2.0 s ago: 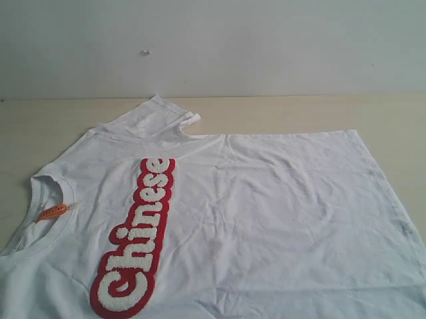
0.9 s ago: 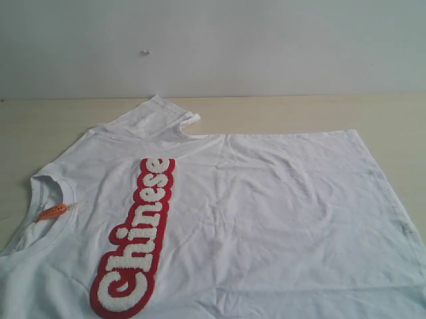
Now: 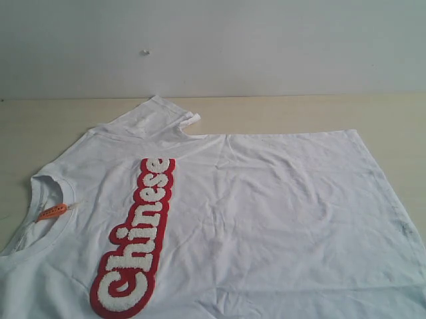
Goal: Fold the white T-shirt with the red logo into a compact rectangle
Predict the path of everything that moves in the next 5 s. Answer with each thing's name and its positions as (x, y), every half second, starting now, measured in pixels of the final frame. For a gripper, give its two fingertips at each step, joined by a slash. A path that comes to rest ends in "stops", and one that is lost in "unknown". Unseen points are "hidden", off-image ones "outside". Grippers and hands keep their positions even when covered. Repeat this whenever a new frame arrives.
robot's left gripper: outside outside (32, 133)/(33, 133) (37, 161)/(40, 209) (39, 159)/(43, 210) (41, 158)/(44, 210) (41, 158)/(44, 210) (41, 151)/(37, 207) (24, 155)/(16, 211) (40, 201)/(18, 251) (29, 194)/(8, 235)
robot's right gripper: outside outside (404, 98)/(404, 98) (395, 204)/(400, 163) (392, 152)/(393, 145) (367, 95)/(367, 95) (341, 117)/(383, 74) (387, 170)/(395, 103) (394, 203)/(388, 138) (411, 235)/(393, 176) (403, 235)/(383, 180)

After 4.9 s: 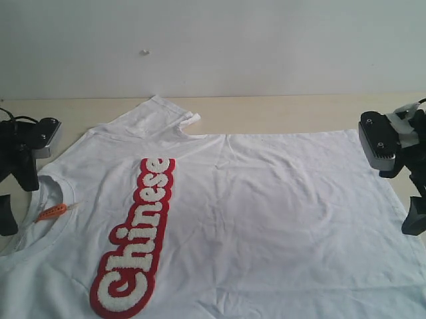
robot's left gripper: (33, 192)/(11, 234) (34, 195)/(15, 236) (37, 191)/(21, 233) (39, 201)/(20, 242) (42, 200)/(24, 241) (32, 192)/(19, 234) (34, 191)/(15, 234) (42, 191)/(22, 234) stops
robot's right gripper: (403, 235)/(383, 180) (393, 230)/(374, 177) (383, 217)/(371, 163) (379, 219)/(368, 167) (376, 218)/(366, 166) (375, 218)/(366, 165) (385, 229)/(371, 177) (392, 253)/(379, 200) (391, 252)/(378, 200) (389, 239)/(377, 191) (388, 241)/(378, 193)

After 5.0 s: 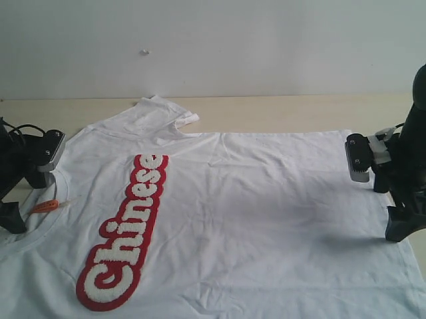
white T-shirt with red logo: (206, 221) (206, 221) (206, 221) (206, 221) (206, 221) (206, 220) (205, 219) (199, 215) (181, 170) (182, 105) (188, 123)
robot's left gripper: (41, 191)/(21, 233) (42, 191)/(22, 233) (42, 191)/(22, 233) (42, 191)/(22, 233) (41, 193)/(23, 231) (32, 214)/(30, 217) (24, 218)/(23, 220) (18, 179)/(17, 182) outside outside outside
robot's right gripper: (388, 241)/(378, 193) (385, 240)/(380, 194) (387, 241)/(379, 194) (387, 240)/(378, 193) (386, 240)/(376, 193) (384, 218)/(383, 214) (387, 214)/(387, 210) (391, 164)/(391, 160) (409, 103)/(410, 98) outside outside

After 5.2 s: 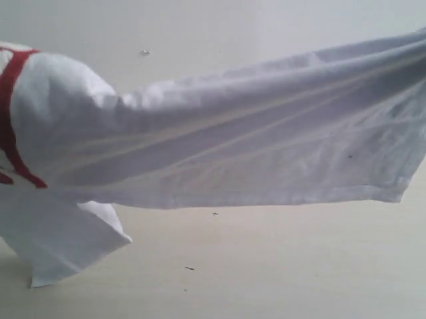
white T-shirt with red logo: (190, 138) (177, 183) (176, 144) (179, 185) (176, 211) (164, 194) (164, 189) (163, 188) (160, 185) (152, 184) (146, 186)
robot's left gripper: outside outside outside outside outside (11, 124)/(13, 126) (15, 99)/(40, 130) (11, 98)/(44, 122) outside/(33, 123) outside/(17, 132) outside/(14, 132)
robot's right gripper: outside (406, 123)/(408, 119) outside outside (415, 155)/(417, 151) (349, 125)/(351, 121) (338, 123)/(358, 88) (340, 115)/(371, 89) (338, 120)/(370, 101) (348, 115)/(378, 103) (324, 108)/(350, 99)

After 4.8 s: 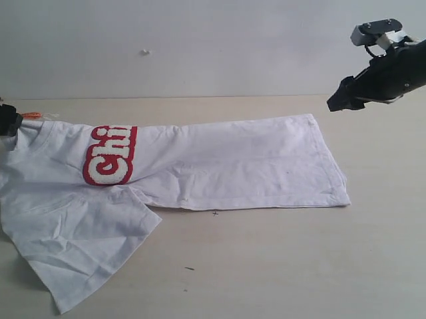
white T-shirt with red logo: (146, 186) (146, 186) (146, 186) (146, 186) (156, 186) (166, 186) (169, 187) stops
robot's left gripper: outside/(14, 132) outside/(14, 132) outside/(12, 132) outside/(17, 125) outside/(30, 129) outside/(18, 119) outside/(30, 94) (67, 117)/(91, 130) (89, 126)/(89, 126) (110, 190)/(110, 190) (102, 216)/(102, 216)
robot's right gripper: (328, 105)/(357, 99) (332, 107)/(338, 104) (334, 172)/(334, 171) (303, 149)/(303, 149) (308, 174)/(308, 174) (319, 174)/(319, 174) (320, 174)/(320, 174) (325, 159)/(325, 159) (325, 162)/(325, 162) (319, 171)/(319, 171) (324, 179)/(324, 179)

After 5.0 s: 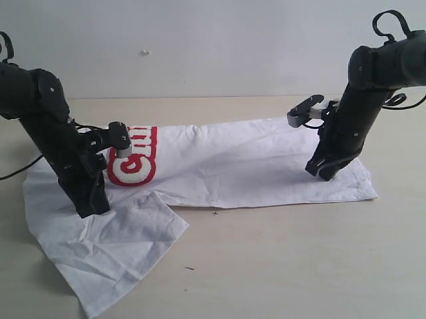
white T-shirt with red logo: (172, 187) (176, 193) (179, 199) (182, 205) (182, 204) (182, 204) (182, 203) (183, 204) (184, 207) (181, 215) (181, 215)
robot's left gripper: (102, 216)/(102, 216) (83, 223)/(83, 223) (75, 159)/(75, 160) (96, 168)/(97, 169) (98, 161)/(99, 161) (77, 144)/(78, 144) (77, 149)/(77, 149) (74, 179)/(75, 179) (75, 229)/(76, 229) (59, 241)/(59, 241) (95, 187)/(95, 187)
robot's right gripper: (324, 179)/(324, 179) (325, 195)/(325, 195) (338, 213)/(339, 213) (323, 188)/(323, 188) (321, 184)/(321, 184) (319, 175)/(320, 175) (317, 175)/(317, 175) (313, 140)/(313, 140) (314, 173)/(314, 172) (314, 174)/(314, 174) (330, 181)/(330, 181)

